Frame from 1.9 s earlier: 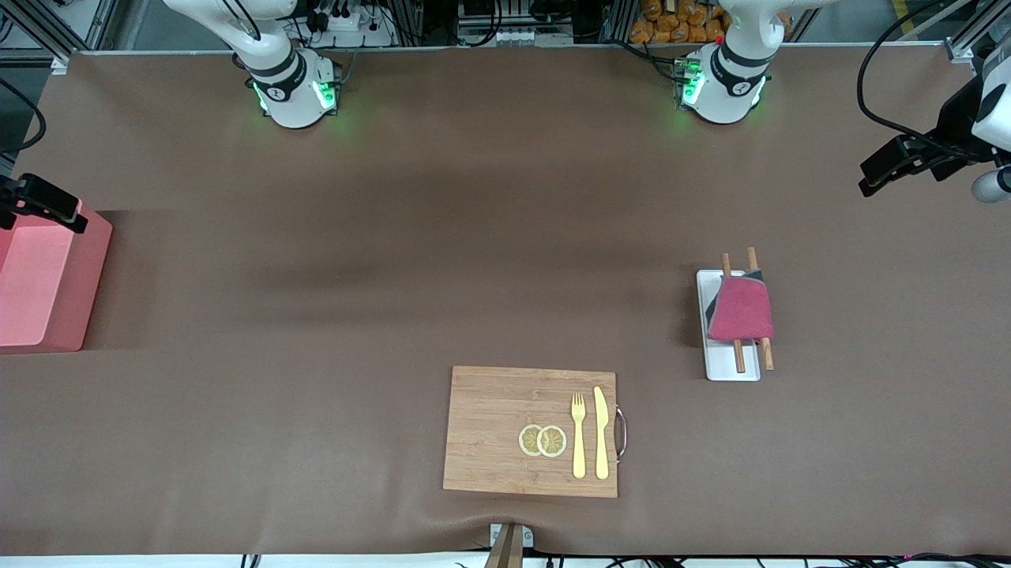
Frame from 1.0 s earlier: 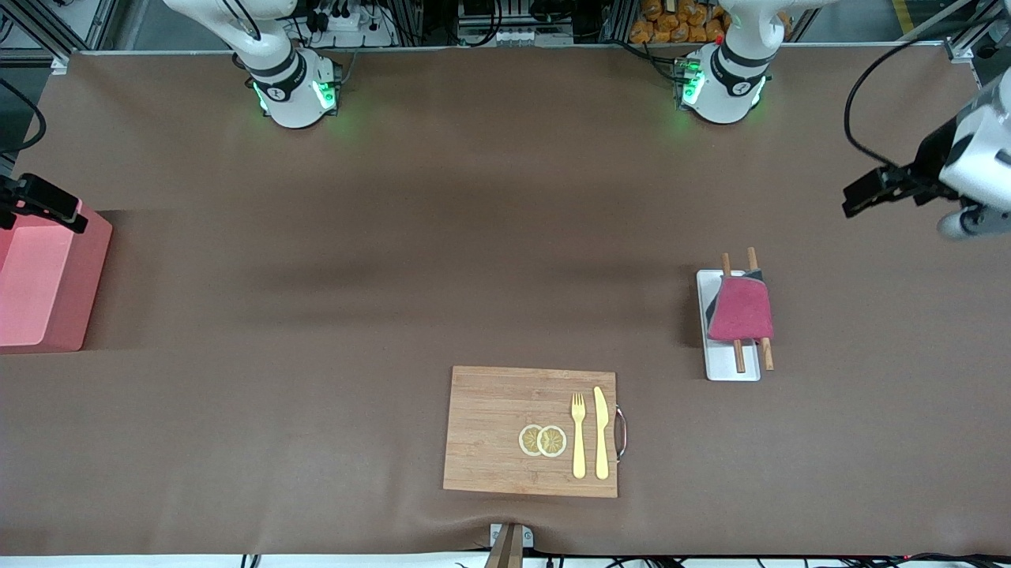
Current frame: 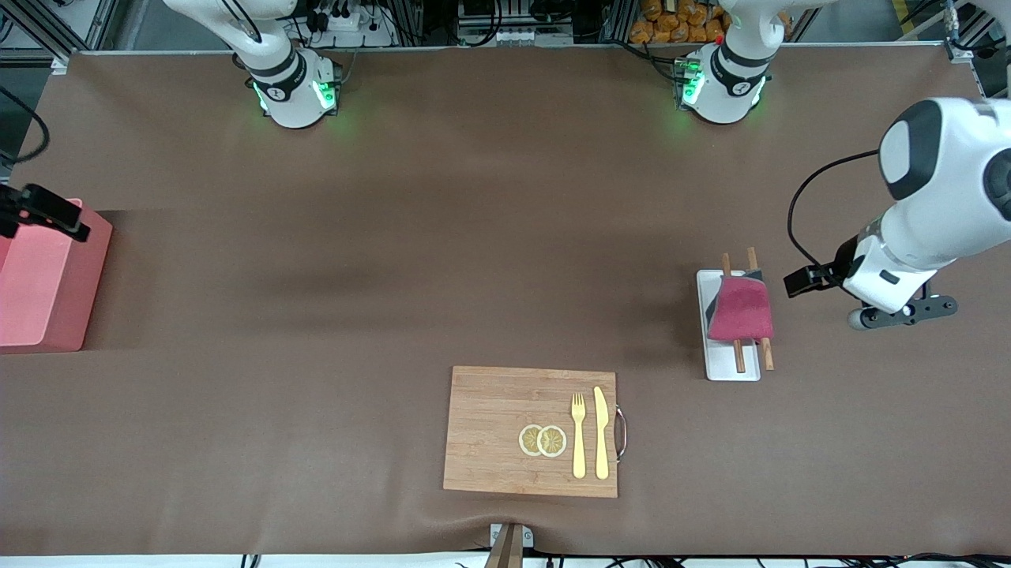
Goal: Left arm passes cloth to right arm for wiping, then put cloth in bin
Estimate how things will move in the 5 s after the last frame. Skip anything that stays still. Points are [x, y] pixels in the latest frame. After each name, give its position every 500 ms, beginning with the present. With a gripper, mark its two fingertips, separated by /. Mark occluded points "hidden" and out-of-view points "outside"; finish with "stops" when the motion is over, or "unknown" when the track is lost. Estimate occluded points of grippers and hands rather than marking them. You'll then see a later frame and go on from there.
pink cloth: [739, 306] [739, 306] [739, 306] [740, 306] [744, 308] [733, 311] [688, 310] [543, 284] [438, 285] [414, 281] [409, 281]
robot's left gripper: [792, 294]/[843, 284] [774, 309]/[808, 303] [762, 315]/[792, 310] [760, 315]/[781, 311] [767, 315]/[771, 314] [764, 315]/[766, 315] [704, 308]/[706, 308] [553, 273]/[554, 273] [435, 282]/[436, 282] [416, 279]/[418, 278] [407, 273]/[409, 273]
robot's right gripper: [29, 234]/[93, 237] [110, 274]/[167, 273] [132, 272]/[185, 269] [192, 281]/[228, 278] [221, 289]/[245, 289] [230, 290]/[237, 289] [246, 289]/[248, 283] [261, 302]/[262, 295] [312, 334]/[320, 321] [351, 336]/[365, 331] [384, 326]/[396, 345]

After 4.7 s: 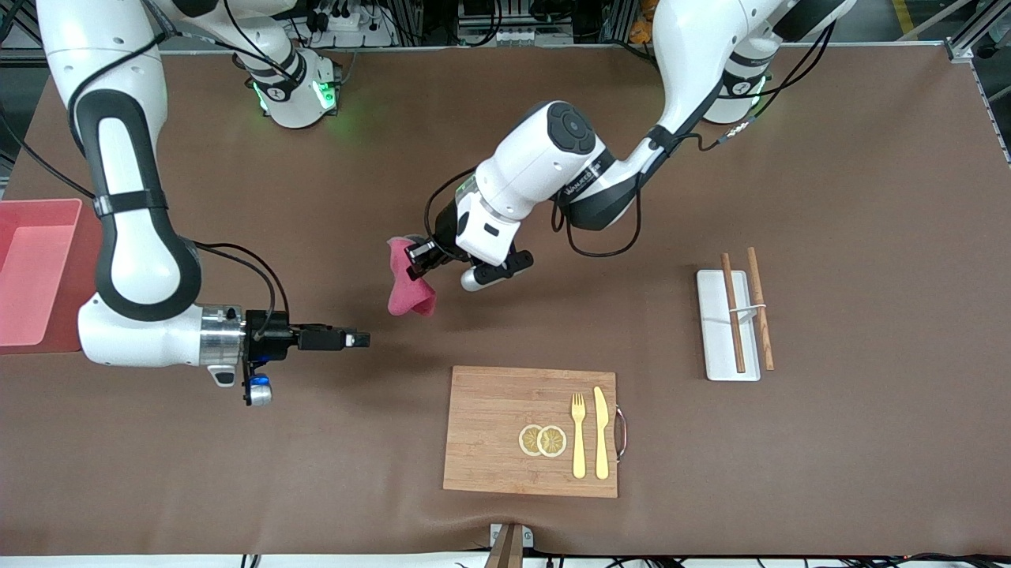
pink cloth: [411, 279] [409, 282] [406, 285] [410, 287] [411, 292] [384, 296] [344, 295] [314, 299] [273, 317] [198, 323] [125, 322]
robot's left gripper: [410, 275]/[412, 274] [407, 273]/[409, 273] [405, 279]/[406, 278] [406, 282]/[407, 281] [407, 286]/[408, 286] [405, 295]/[419, 290] [491, 329]/[529, 305] [659, 346]/[692, 309] [790, 310]/[834, 276] [854, 249]/[915, 231] [899, 191]/[969, 184]
robot's right gripper: [360, 333]/[372, 338] [389, 320]/[401, 343] [395, 300]/[411, 324] [415, 292]/[427, 307] [418, 297]/[420, 299] [389, 310]/[390, 312] [350, 305]/[352, 306] [314, 309]/[317, 310] [274, 331]/[276, 331] [194, 331]/[197, 331] [129, 330]/[132, 329]

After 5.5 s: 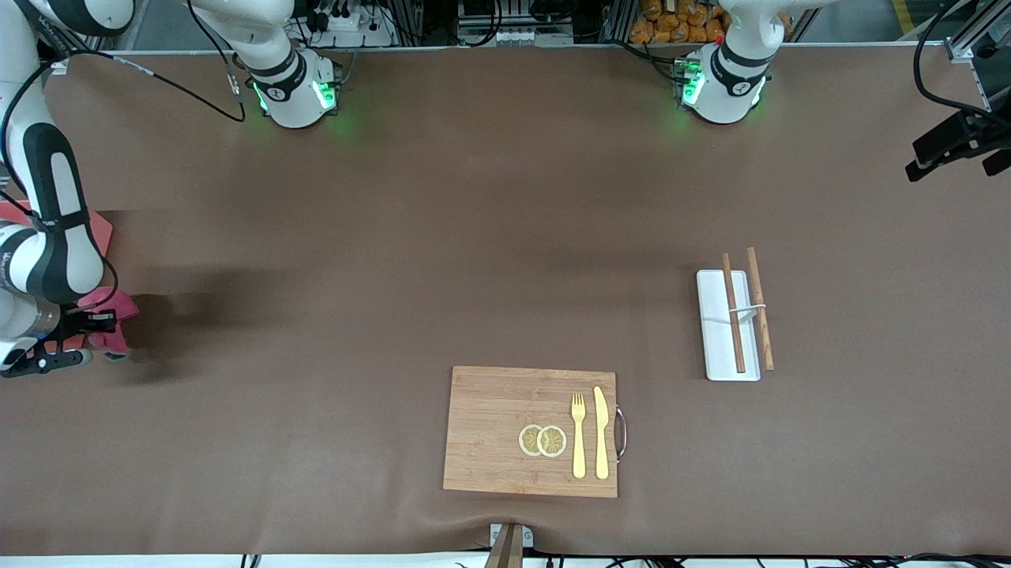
pink cloth: [107, 320] [173, 330] [274, 333] [288, 324] [200, 301] [100, 278] [10, 251] [2, 252] [15, 275] [35, 284] [35, 284]
robot's right gripper: [113, 328]/[116, 328] [175, 338]/[177, 337] [272, 351]/[274, 351] [346, 331]/[348, 331] [239, 308]/[242, 309] [108, 288]/[111, 288] [12, 261]/[16, 260] outside outside/[10, 277] outside/[30, 288] [10, 304]/[68, 292]

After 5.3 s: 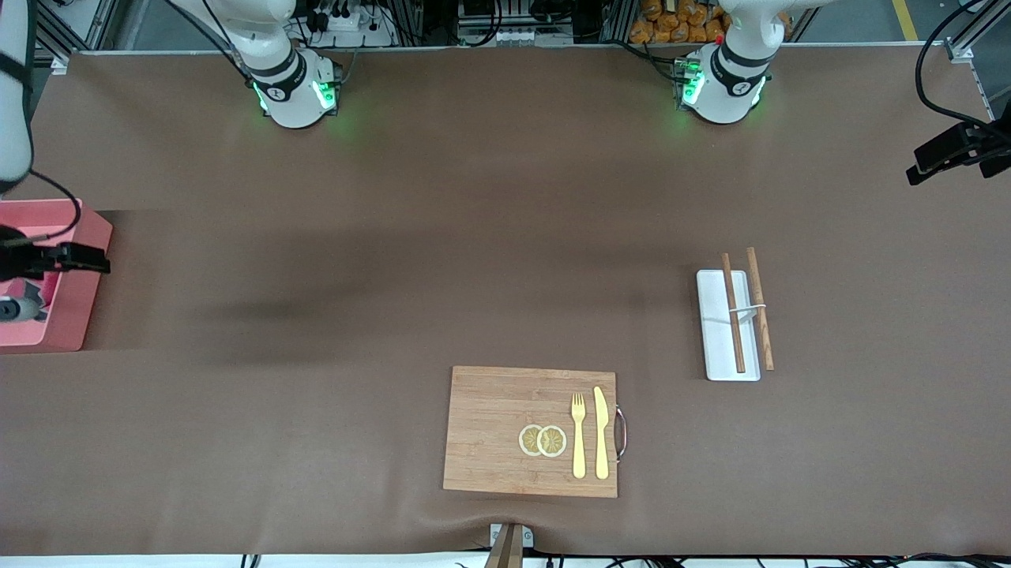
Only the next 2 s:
robot's left gripper: [912, 180]/[980, 172] [912, 180]/[980, 172] [901, 179]/[969, 173] [880, 183]/[950, 179] [878, 186]/[949, 181]
robot's right gripper: [52, 272]/[111, 266] [55, 214]/[114, 218] [75, 206]/[130, 213] [52, 190]/[110, 197] [51, 189]/[109, 196]

